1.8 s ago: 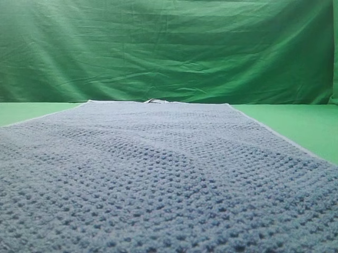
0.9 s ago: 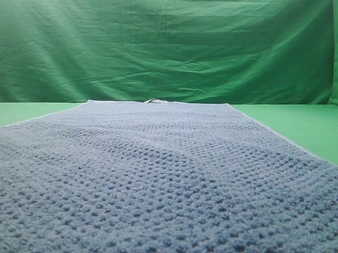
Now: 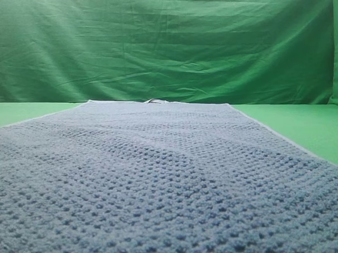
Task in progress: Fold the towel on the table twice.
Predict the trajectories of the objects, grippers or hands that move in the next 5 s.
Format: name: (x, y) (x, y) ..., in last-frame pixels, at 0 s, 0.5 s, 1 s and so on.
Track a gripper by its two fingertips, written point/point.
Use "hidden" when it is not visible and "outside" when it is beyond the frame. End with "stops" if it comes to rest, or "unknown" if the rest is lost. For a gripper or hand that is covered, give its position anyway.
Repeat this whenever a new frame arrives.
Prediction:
left gripper: outside outside outside outside outside outside (9, 64)/(0, 70) (22, 80)/(0, 87) (38, 100)/(0, 106) (41, 116)/(0, 122) (45, 115)/(2, 122)
right gripper: outside outside outside outside outside outside (294, 64)/(337, 75) (265, 79)/(310, 91) (231, 97)/(276, 109) (232, 116)/(274, 123) (233, 118)/(273, 124)

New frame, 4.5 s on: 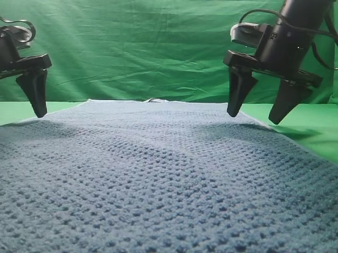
blue waffle-knit towel: (167, 179) (167, 179) (167, 179) (167, 179) (168, 174) (166, 124) (159, 66) (155, 32) (155, 21) (155, 34) (155, 45)
left gripper: (41, 116)/(0, 122) (45, 115)/(2, 122) (41, 119)/(20, 122) (39, 121)/(32, 123) (45, 105)/(39, 106) outside outside outside outside outside outside
right gripper: (232, 115)/(274, 123) (233, 118)/(273, 124) (236, 122)/(255, 124) (238, 124)/(244, 124) (239, 95)/(244, 95) outside outside outside outside outside outside

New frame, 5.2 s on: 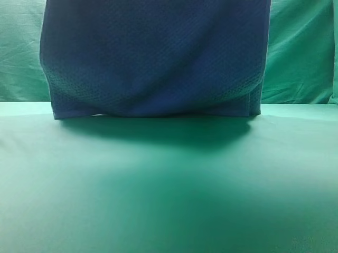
blue waffle-knit towel: (155, 47) (154, 50) (158, 55) (164, 62) (167, 73) (168, 88) (169, 103) (169, 96) (170, 105) (169, 115) (167, 124)
left gripper: outside outside outside outside outside outside outside outside (40, 56)/(36, 61) (56, 71)/(36, 76) (73, 86)/(36, 91)
right gripper: outside outside outside outside outside outside outside (330, 27)/(335, 33) (296, 50)/(301, 55) (279, 67)/(301, 70) (262, 84)/(300, 86)

